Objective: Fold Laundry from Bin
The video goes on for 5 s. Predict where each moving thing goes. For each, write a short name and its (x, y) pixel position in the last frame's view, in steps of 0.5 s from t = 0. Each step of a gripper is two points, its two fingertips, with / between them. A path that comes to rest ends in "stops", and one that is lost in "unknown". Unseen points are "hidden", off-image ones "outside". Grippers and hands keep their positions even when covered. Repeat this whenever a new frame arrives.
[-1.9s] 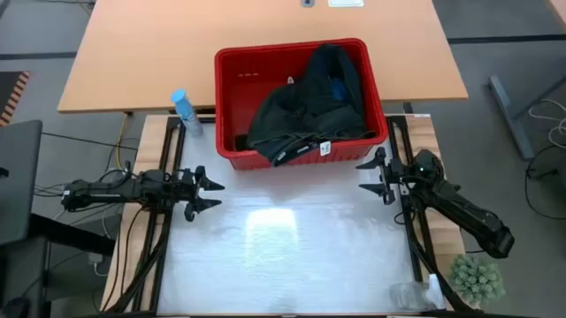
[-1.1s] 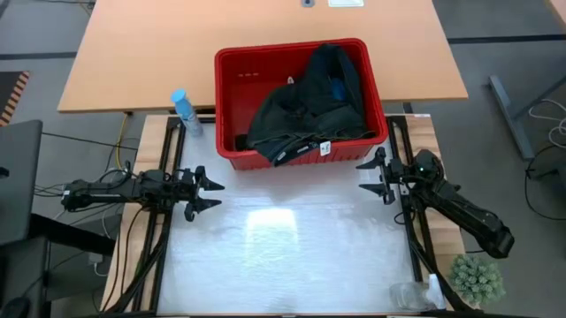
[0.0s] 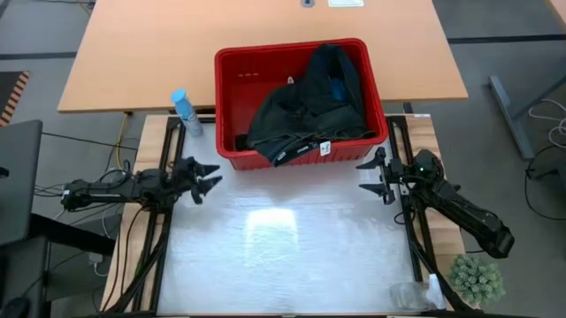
robot's left gripper: (220, 167)/(223, 177) (202, 144)/(197, 146) (215, 131)/(215, 138) (261, 144)/(265, 161) (268, 139)/(267, 156) (268, 146)/(266, 161) (276, 152)/(275, 167) (280, 147)/(278, 159) (274, 141)/(274, 144) (275, 116)/(275, 116) (270, 104)/(270, 104)
robot's right gripper: (358, 184)/(355, 167) (356, 176)/(356, 159) (370, 150)/(364, 145) (377, 138)/(371, 135) (366, 122)/(371, 107) (347, 123)/(352, 105) (346, 124)/(351, 106) (345, 124)/(351, 107) (345, 125)/(350, 107) (336, 136)/(340, 118) (340, 144)/(343, 126)

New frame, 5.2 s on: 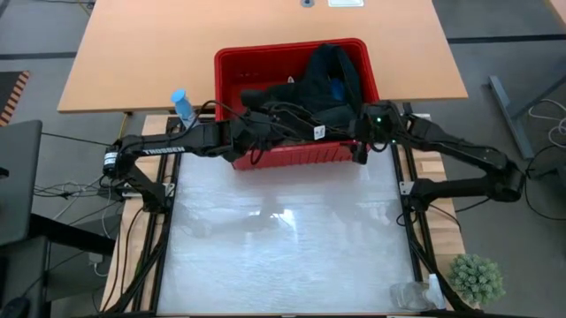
robot's left gripper: (270, 103)/(270, 104) (271, 102)/(271, 102) (267, 96)/(267, 96) (267, 95)/(267, 96) (266, 95)/(267, 96) (270, 97)/(270, 98) (268, 96)/(270, 106) (266, 109)/(267, 123) (267, 116)/(268, 130) (269, 120)/(269, 133) (271, 123)/(271, 134)
robot's right gripper: (340, 142)/(344, 124) (341, 138)/(345, 123) (341, 136)/(346, 121) (342, 131)/(347, 116) (346, 131)/(349, 122) (348, 128)/(349, 127) (349, 129)/(349, 128) stops

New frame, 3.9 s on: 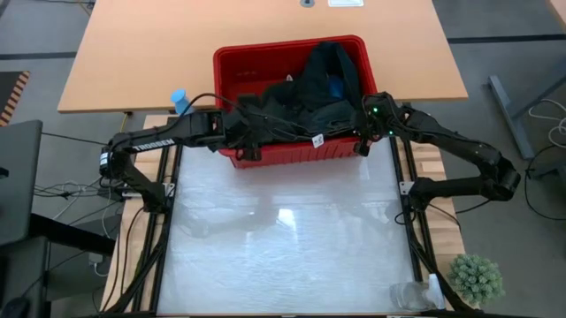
dark blue jeans: (310, 101) (310, 102) (310, 103) (310, 102) (311, 96) (311, 89) (317, 98) (321, 124) (310, 169) (306, 186) (303, 204)
robot's left gripper: (267, 114)/(267, 128) (269, 119)/(269, 132) (272, 123)/(272, 135) (269, 125)/(269, 125) (264, 88)/(264, 88) (254, 58)/(254, 59) (257, 59)/(258, 59) (263, 100)/(263, 101) (272, 171)/(273, 172) (255, 216)/(255, 217) (248, 263)/(248, 264)
robot's right gripper: (349, 129)/(349, 128) (348, 130)/(349, 128) (347, 133)/(347, 132) (346, 133)/(347, 131) (348, 100)/(349, 98) (362, 63)/(363, 61) (388, 69)/(389, 66) (399, 138)/(398, 135) (395, 221)/(393, 219) (367, 259)/(366, 257) (361, 313)/(360, 311)

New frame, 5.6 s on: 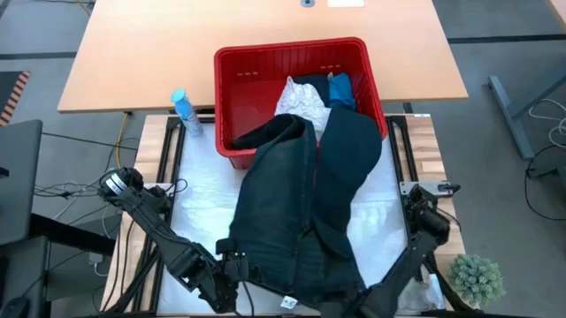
dark blue jeans: (303, 210) (293, 205) (287, 204) (285, 211) (284, 215) (283, 215) (283, 216) (279, 206) (275, 198) stops
red plastic bin: (299, 102) (299, 102) (299, 102) (299, 102) (299, 102) (299, 102) (299, 102) (296, 95) (293, 89) stops
robot's left gripper: (239, 276)/(239, 277) (217, 263)/(217, 264) (207, 264)/(206, 270) (208, 270)/(206, 287) (227, 188)/(234, 203) (224, 172)/(224, 173) (234, 157)/(234, 157) (240, 140)/(240, 140) (228, 125)/(228, 125) (243, 156)/(243, 156) (249, 176)/(249, 176)
robot's right gripper: outside (319, 305)/(319, 302) (311, 299)/(310, 293) outside/(319, 303) (317, 221)/(325, 204) (337, 172)/(339, 170) (335, 152)/(335, 152) (339, 146)/(340, 146) (356, 133)/(357, 133) (330, 128)/(331, 127) (300, 135)/(308, 126)

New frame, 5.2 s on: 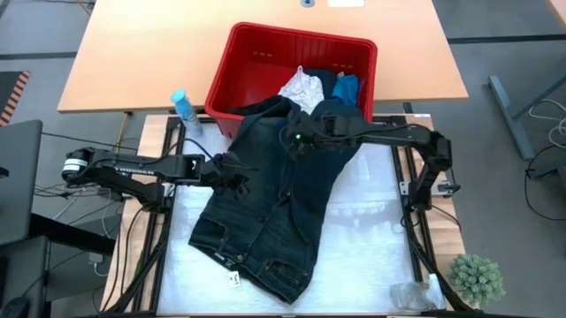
dark blue jeans: (273, 197) (274, 196) (275, 196) (278, 199) (283, 201) (280, 203) (275, 204) (275, 204) (275, 204) (277, 208) (282, 217)
robot's left gripper: (249, 178)/(249, 178) (250, 179)/(250, 179) (252, 194)/(252, 194) (249, 218)/(249, 218) (242, 239)/(242, 239) (222, 226)/(222, 226) (208, 205)/(208, 205) (222, 241)/(222, 241) (224, 282)/(224, 282) (212, 283)/(212, 283) (198, 268)/(198, 268)
robot's right gripper: (296, 139)/(306, 130) (305, 129)/(305, 128) (321, 138)/(321, 138) (327, 185)/(327, 185) (354, 228)/(354, 228) (374, 239)/(375, 239) (384, 242)/(384, 242) (383, 243)/(383, 243) (381, 244)/(382, 244) (383, 253)/(383, 253) (398, 268)/(398, 268)

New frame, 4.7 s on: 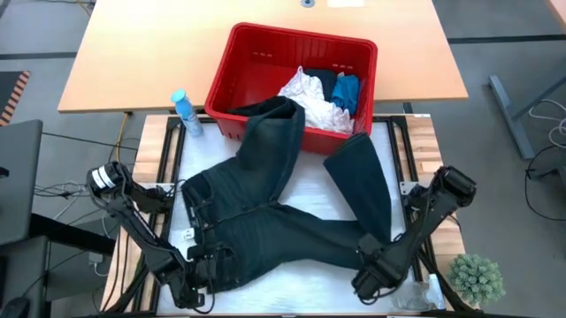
dark blue jeans: (279, 210) (284, 221) (284, 222) (285, 223) (284, 223) (283, 224) (281, 225) (278, 226) (273, 229) (271, 232) (274, 234)
robot's left gripper: (209, 276)/(209, 276) (197, 269)/(197, 269) (209, 258)/(209, 258) (221, 253)/(221, 253) (220, 254)/(220, 254) (219, 256)/(219, 256) (218, 257)/(218, 257) (215, 256)/(215, 256) (207, 263)/(207, 263) (202, 266)/(202, 266) (198, 267)/(198, 267)
robot's right gripper: (388, 260)/(388, 260) (395, 269)/(396, 268) (376, 288)/(380, 282) (341, 237)/(349, 228) (322, 202)/(330, 194) (322, 200)/(330, 193) (330, 194)/(334, 190) (339, 188)/(340, 188) (353, 211)/(354, 211) (387, 249)/(387, 249) (431, 266)/(432, 266)

